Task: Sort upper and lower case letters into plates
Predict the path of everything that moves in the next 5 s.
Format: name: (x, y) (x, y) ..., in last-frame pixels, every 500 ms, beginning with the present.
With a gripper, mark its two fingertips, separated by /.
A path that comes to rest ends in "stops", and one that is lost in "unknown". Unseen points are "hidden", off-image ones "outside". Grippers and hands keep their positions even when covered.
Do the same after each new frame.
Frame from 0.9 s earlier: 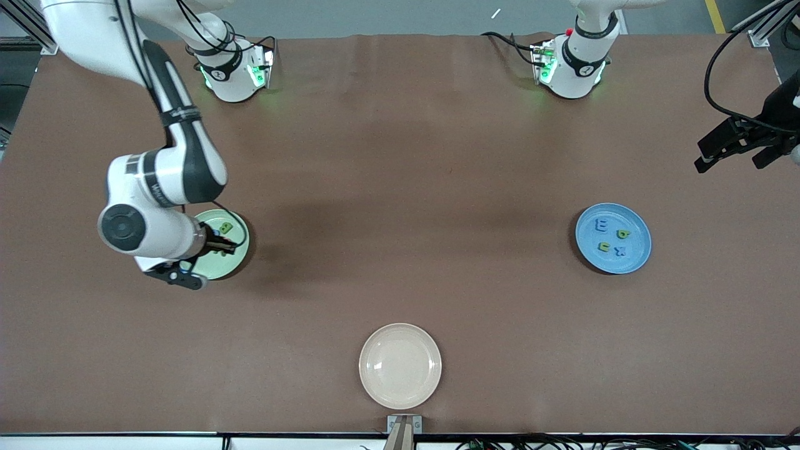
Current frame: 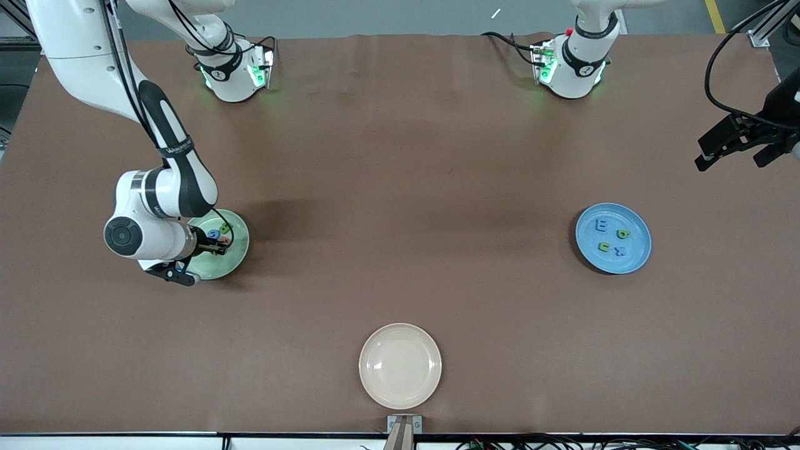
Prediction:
robot's right gripper: (211, 239)/(226, 244) (159, 235)/(193, 240) (73, 211)/(117, 211) (59, 205)/(104, 203) (59, 207)/(105, 204) (50, 213)/(100, 208) (50, 181)/(100, 175) (54, 181)/(103, 175) (65, 169)/(114, 163) (63, 169)/(112, 163) (52, 166)/(101, 163)

